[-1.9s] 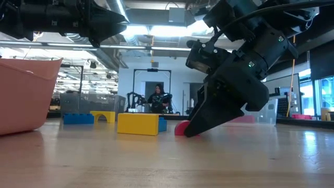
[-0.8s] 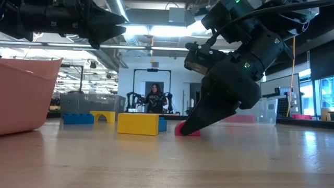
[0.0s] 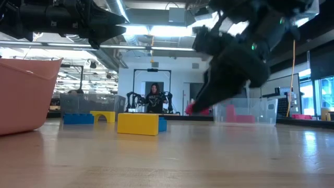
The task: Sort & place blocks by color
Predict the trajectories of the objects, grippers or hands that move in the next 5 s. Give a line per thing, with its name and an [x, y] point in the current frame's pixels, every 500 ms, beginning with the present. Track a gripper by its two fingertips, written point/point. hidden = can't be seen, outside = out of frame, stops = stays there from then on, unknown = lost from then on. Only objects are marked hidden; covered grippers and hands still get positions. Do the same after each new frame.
red half-round block: [197, 109] [227, 55] [247, 55] [252, 74] [249, 91] [247, 108] [245, 120] stops
yellow arch block: [102, 117] [102, 117] [102, 117] [102, 117] [102, 117] [102, 117] [102, 117] [102, 117] [102, 117] [102, 117] [91, 117]
robot's left gripper: [127, 29]/[126, 21] [127, 29]/[126, 21] [127, 29]/[126, 21] [127, 31]/[127, 23] [127, 31]/[127, 23] [127, 31]/[127, 23] [127, 31]/[126, 23] [127, 33]/[126, 26] [113, 83]/[119, 81] [116, 108]/[121, 108] [111, 110]/[113, 113]
robot's right gripper: [191, 111]/[190, 110] [220, 50]/[223, 52] [236, 46]/[240, 50] [246, 79]/[252, 80] [241, 106]/[246, 107] [236, 107]/[246, 109] [224, 52]/[222, 62] [234, 33]/[228, 44] [233, 35]/[228, 46] [232, 36]/[227, 47] [232, 39]/[227, 49]

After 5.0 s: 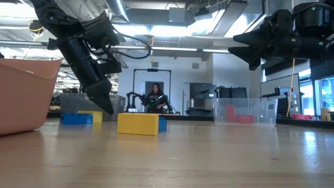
yellow arch block: [90, 117] [90, 117] [90, 117] [90, 117] [100, 101] [124, 61] [141, 31] [135, 40] [153, 48] [170, 52] [174, 50]
blue studded brick: [77, 119] [77, 119] [77, 119] [76, 119] [75, 119] [72, 119] stops
robot's left gripper: [111, 109]/[113, 112] [103, 96]/[104, 97] [96, 90]/[89, 92] [97, 107]/[88, 111] [92, 118]/[85, 121] [109, 92]/[108, 92] [147, 33]/[147, 33] [138, 45]/[138, 44] [159, 64]/[159, 63] [176, 59]/[177, 59] [178, 56]/[179, 55]
robot's right gripper: [232, 39]/[227, 49] [232, 40]/[227, 51] [232, 40]/[227, 52] [232, 40]/[227, 51] [232, 40]/[227, 51] [232, 41]/[227, 51] [232, 40]/[227, 51] [234, 36]/[228, 48] [220, 35]/[211, 43] [190, 36]/[185, 43] [177, 40]/[177, 45]

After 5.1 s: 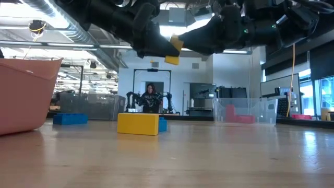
yellow arch block: [174, 50] [177, 44] [177, 45] [185, 44] [204, 44] [223, 44] [226, 45] [221, 39] [159, 13] [63, 4] [6, 21]
robot's left gripper: [179, 54]/[179, 54] [181, 52]/[181, 51] [182, 50]/[182, 49] [181, 51]/[182, 49] [158, 50]/[160, 47] [129, 32]/[129, 27] [127, 29]/[127, 24] [127, 29]/[127, 25] stops
robot's right gripper: [177, 39]/[176, 44] [178, 37]/[176, 43] [178, 32]/[176, 39] [177, 32]/[176, 37] [186, 40]/[185, 44] [225, 35]/[225, 38] [226, 36]/[225, 40] [227, 34]/[225, 39] outside/[171, 2] outside outside/[4, 4]

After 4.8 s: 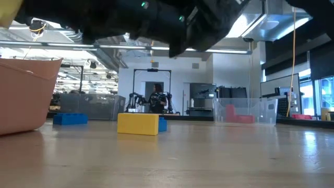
yellow arch block: [6, 8] [5, 40] hidden hidden hidden hidden hidden hidden hidden hidden hidden
robot's left gripper: [126, 31]/[127, 27] [126, 32]/[127, 28] [126, 32]/[127, 28] [126, 33]/[127, 29] [126, 32]/[127, 28] [127, 30]/[127, 26] [127, 30]/[127, 26] [131, 29]/[128, 22] [171, 57]/[166, 52] [156, 98]/[148, 100] [148, 110]/[137, 113]
robot's right gripper: outside outside/[3, 18] outside/[18, 32] outside/[33, 23] [177, 14]/[176, 28] [223, 14]/[217, 32] [225, 7]/[219, 24] [225, 7]/[219, 23] [224, 10]/[219, 26] stops

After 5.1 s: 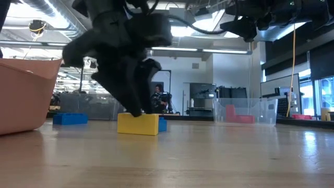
yellow rectangular block: [138, 124] [137, 125] [137, 125] [137, 125] [137, 125] [137, 125] [137, 125] [135, 117] [126, 77] [117, 37] [100, 11]
robot's left gripper: [151, 113]/[140, 115] [146, 115]/[134, 118] [146, 115]/[135, 118] [150, 110]/[139, 114] [159, 103]/[148, 107] [160, 119]/[148, 124] [156, 127]/[143, 131] [154, 130]/[150, 132] [170, 75]/[167, 75] [149, 10]/[148, 8] [119, 11]/[119, 9]
robot's right gripper: [224, 11]/[219, 26] [224, 12]/[219, 27] [224, 12]/[219, 27] [224, 12]/[219, 27] [224, 12]/[219, 27] [224, 12]/[219, 27] [224, 13]/[219, 27] [224, 13]/[219, 27] [224, 16]/[219, 30] [221, 20]/[217, 33] [219, 20]/[215, 34]

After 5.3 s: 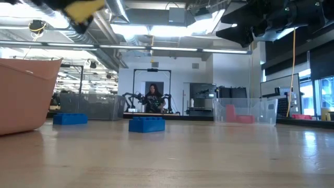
yellow rectangular block: [84, 8] [0, 25] hidden hidden hidden hidden hidden hidden hidden hidden hidden
robot's left gripper: [102, 3]/outside outside outside outside [67, 18]/[52, 6] [124, 11]/[118, 3] [125, 42]/[126, 34] [100, 95]/[108, 91] [84, 109]/[92, 107] [81, 110]/[89, 109] [79, 118]/[86, 118]

